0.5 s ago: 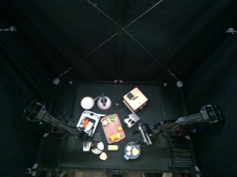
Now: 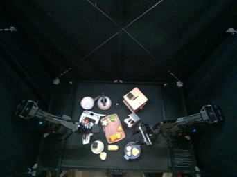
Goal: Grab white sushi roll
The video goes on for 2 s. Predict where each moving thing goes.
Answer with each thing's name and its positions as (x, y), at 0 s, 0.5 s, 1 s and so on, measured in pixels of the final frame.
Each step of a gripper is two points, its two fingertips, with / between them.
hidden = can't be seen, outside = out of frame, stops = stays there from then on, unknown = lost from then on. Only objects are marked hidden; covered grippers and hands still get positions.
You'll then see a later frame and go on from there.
robot's left gripper: (96, 133)/(96, 141) (92, 121)/(96, 128) (87, 125)/(93, 130) (87, 127)/(92, 132) (87, 128)/(92, 133)

